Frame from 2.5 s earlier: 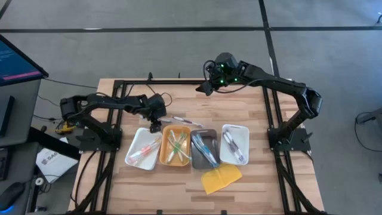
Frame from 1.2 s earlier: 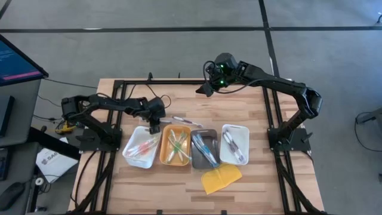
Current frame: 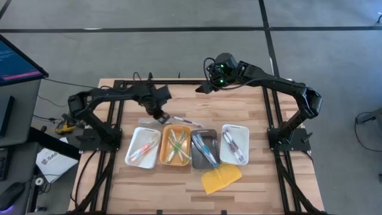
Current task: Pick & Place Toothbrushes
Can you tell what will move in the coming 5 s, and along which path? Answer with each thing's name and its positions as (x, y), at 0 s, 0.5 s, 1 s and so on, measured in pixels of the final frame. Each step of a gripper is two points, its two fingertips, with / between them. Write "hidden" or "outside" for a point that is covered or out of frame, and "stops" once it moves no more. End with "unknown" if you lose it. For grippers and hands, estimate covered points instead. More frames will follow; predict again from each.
blue wrapped toothbrush: (155, 121) (155, 121) (155, 121) (156, 119) (157, 117) (158, 115) (158, 115) (159, 115) (160, 114) (160, 112) (168, 99)
robot's left gripper: (156, 116)/(158, 117) (161, 122)/(163, 122) (161, 123)/(161, 123) (157, 123)/(157, 123) (159, 118)/(159, 118) (163, 111)/(163, 112) (162, 109)/(165, 115) (162, 112)/(166, 120) (164, 113)/(166, 117) (164, 109)/(165, 110) (174, 90)/(174, 90)
robot's right gripper: (195, 91)/(200, 89) (196, 92)/(200, 90) (196, 92)/(200, 91) (200, 97)/(203, 95) (199, 101)/(203, 99) (195, 106)/(198, 105) (195, 107)/(198, 106) (195, 108)/(198, 107) (195, 108)/(198, 107) (195, 109)/(197, 108) (189, 101)/(190, 100)

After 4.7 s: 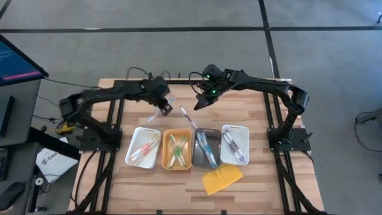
blue wrapped toothbrush: (160, 110) (173, 91) (173, 90) (173, 91) (171, 95) (169, 95) (173, 92) (177, 93) (177, 93) (177, 93) (189, 105)
robot's left gripper: (167, 104)/(167, 104) (176, 83)/(176, 83) (176, 80)/(176, 80) (176, 84)/(176, 84) (178, 102)/(178, 102) (176, 99)/(176, 99) (181, 98)/(181, 99) (184, 98)/(184, 98) (185, 97)/(185, 97) (183, 93)/(184, 96) (155, 69)/(164, 83)
robot's right gripper: (194, 109)/(197, 109) (186, 93)/(187, 92) (185, 90)/(185, 90) (187, 92)/(187, 94) (190, 101)/(193, 107) (185, 99)/(191, 108) (182, 97)/(187, 106) (181, 97)/(186, 106) (182, 99)/(184, 104) (182, 100)/(182, 101) (184, 104)/(185, 105)

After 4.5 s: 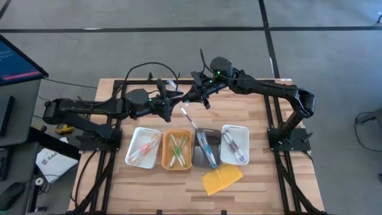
blue wrapped toothbrush: (177, 93) (189, 105) (200, 130) (206, 146) stops
robot's left gripper: (183, 93)/(184, 96) (155, 69)/(164, 83) (137, 65)/(149, 80) (157, 78)/(164, 94) (158, 79)/(164, 95) (158, 80)/(164, 95) (158, 81)/(164, 96) (158, 82)/(164, 97) (169, 96)/(171, 111) (177, 101)/(176, 113) (169, 96)/(172, 108)
robot's right gripper: (182, 100)/(182, 101) (184, 104)/(185, 105) (208, 147)/(209, 147) (209, 156)/(210, 156) (209, 159)/(210, 159) (210, 157)/(212, 156) (208, 159)/(215, 157) (199, 144)/(206, 143) (189, 116)/(193, 115) (191, 103)/(195, 102) (191, 115)/(195, 113)

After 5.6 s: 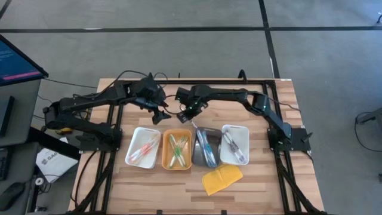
purple wrapped toothbrush: (190, 119) (191, 112) (192, 104) (197, 104) (221, 129) (231, 140) (233, 143) stops
robot's left gripper: (168, 106)/(171, 117) (165, 106)/(168, 116) (162, 102)/(166, 112) (160, 97)/(165, 107) (159, 94)/(165, 104) (161, 93)/(167, 103) (162, 94)/(167, 105) (162, 94)/(167, 105) (160, 92)/(166, 103) (160, 118)/(161, 118) (130, 128)/(130, 128)
robot's right gripper: (188, 118)/(192, 116) (189, 125)/(194, 120) (192, 121)/(193, 121) (195, 98)/(195, 98) (220, 124)/(220, 124) (229, 149)/(229, 149) (235, 149)/(235, 149) (233, 149)/(235, 148) (219, 138)/(226, 134) (207, 114)/(208, 114) (215, 110)/(215, 110)

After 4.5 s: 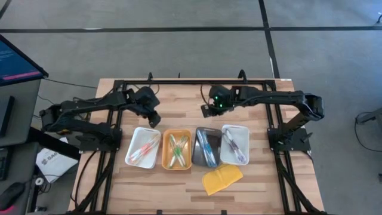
blue wrapped toothbrush: (207, 148) (207, 148) (207, 148) (207, 148) (210, 148) (220, 147) (228, 146) (234, 145) stops
purple wrapped toothbrush: (234, 145) (234, 145) (234, 145) (234, 145) (236, 145) (246, 144) (253, 143) (259, 143) stops
white tray with orange toothbrushes: (143, 148) (143, 148) (143, 148) (145, 148) (153, 150) (164, 154) (173, 153) (179, 149) stops
orange tray with green toothbrushes: (177, 149) (177, 149) (177, 149) (177, 149) (181, 150) (193, 150) (201, 149) (207, 146) stops
gray tray with blue toothbrushes: (207, 147) (207, 147) (207, 147) (207, 147) (210, 147) (220, 146) (228, 145) (234, 144) stops
white tray with purple toothbrushes: (235, 145) (235, 145) (235, 145) (235, 145) (237, 144) (247, 143) (255, 142) (261, 142) stops
yellow cloth: (221, 179) (221, 179) (221, 179) (221, 179) (224, 178) (234, 176) (241, 175) (246, 174) stops
robot's left gripper: (160, 118)/(161, 118) (130, 128)/(130, 128) (123, 139)/(123, 139) (125, 145)/(125, 145) (138, 152)/(138, 152) (149, 158)/(149, 158) (157, 158)/(157, 158) (166, 151)/(166, 151) (167, 144)/(167, 144) (166, 147)/(166, 147) (166, 149)/(166, 149)
robot's right gripper: (207, 114)/(208, 114) (215, 110)/(215, 110) (220, 99)/(220, 99) (220, 98)/(220, 98) (221, 100)/(221, 100) stops

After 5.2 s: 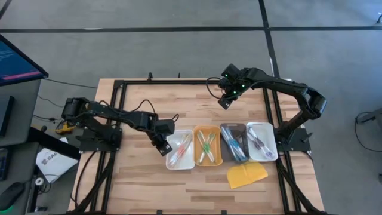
robot's left gripper: (165, 149)/(165, 149) (159, 150)/(160, 152) (158, 125)/(159, 125) (148, 103)/(148, 103) (147, 120)/(147, 121) (144, 127)/(144, 127) (150, 130)/(150, 130) (152, 132)/(152, 132) stops
robot's right gripper: (221, 103)/(221, 103) (221, 103)/(221, 103) (221, 103)/(221, 103) (221, 103)/(221, 103) (221, 103)/(221, 103) (222, 104)/(222, 104) (219, 107)/(219, 107) (212, 104)/(212, 104) (215, 100)/(215, 100) (224, 111)/(224, 111) (233, 120)/(233, 120)

